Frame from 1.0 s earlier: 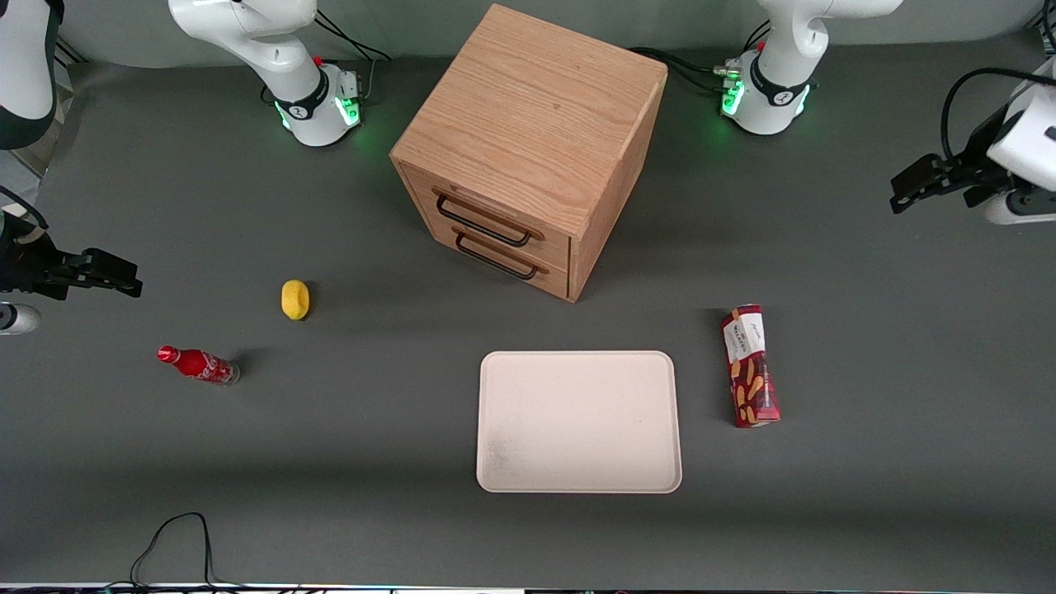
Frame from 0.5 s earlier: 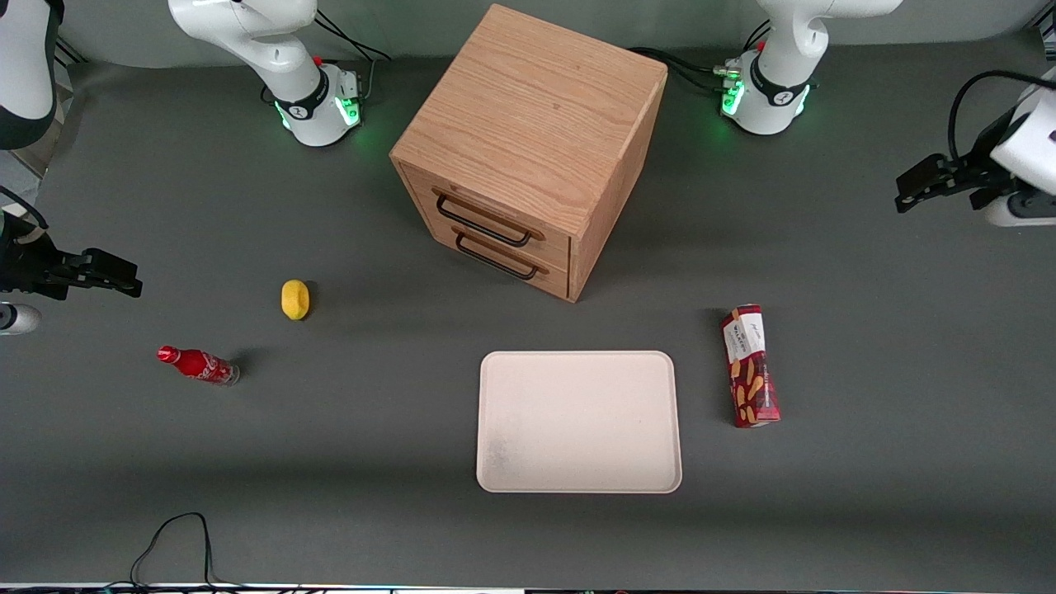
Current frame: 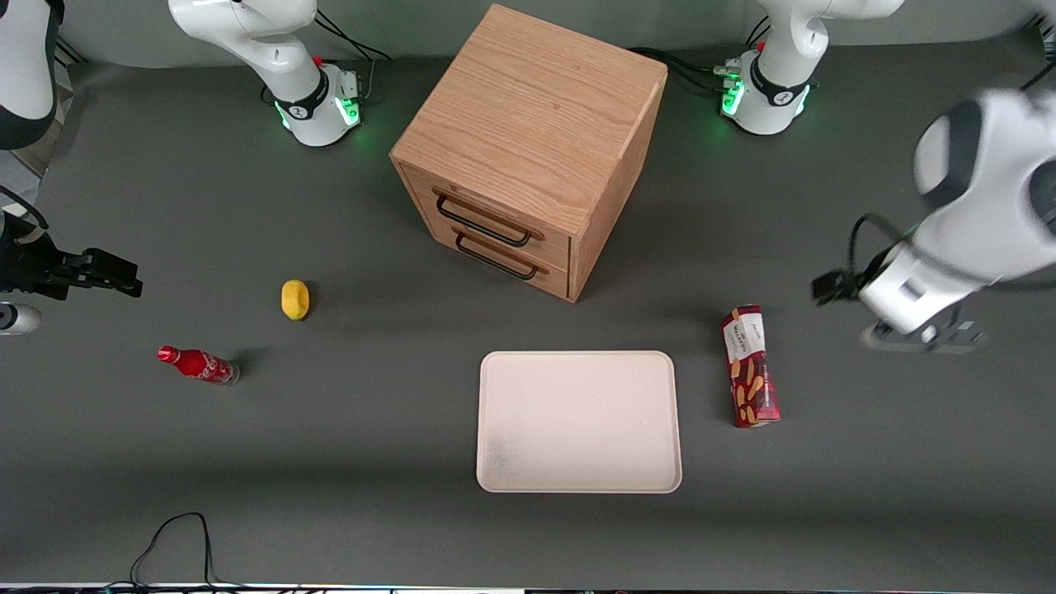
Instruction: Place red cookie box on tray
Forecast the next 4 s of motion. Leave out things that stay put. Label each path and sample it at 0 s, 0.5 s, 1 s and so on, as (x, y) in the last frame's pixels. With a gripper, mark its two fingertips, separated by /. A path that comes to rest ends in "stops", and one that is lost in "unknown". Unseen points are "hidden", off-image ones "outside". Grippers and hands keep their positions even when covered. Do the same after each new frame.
red cookie box: (751, 366) (751, 366) (749, 367) (743, 376) (734, 390) (720, 402) (695, 410) (669, 418) (653, 422)
right gripper: (815, 300)/(813, 284) (754, 357)/(779, 348) (732, 380)/(761, 376) (729, 387)/(754, 383) (721, 401)/(749, 395) (713, 411)/(740, 403) (705, 416)/(722, 404) (696, 421)/(704, 405) (691, 424)/(693, 406)

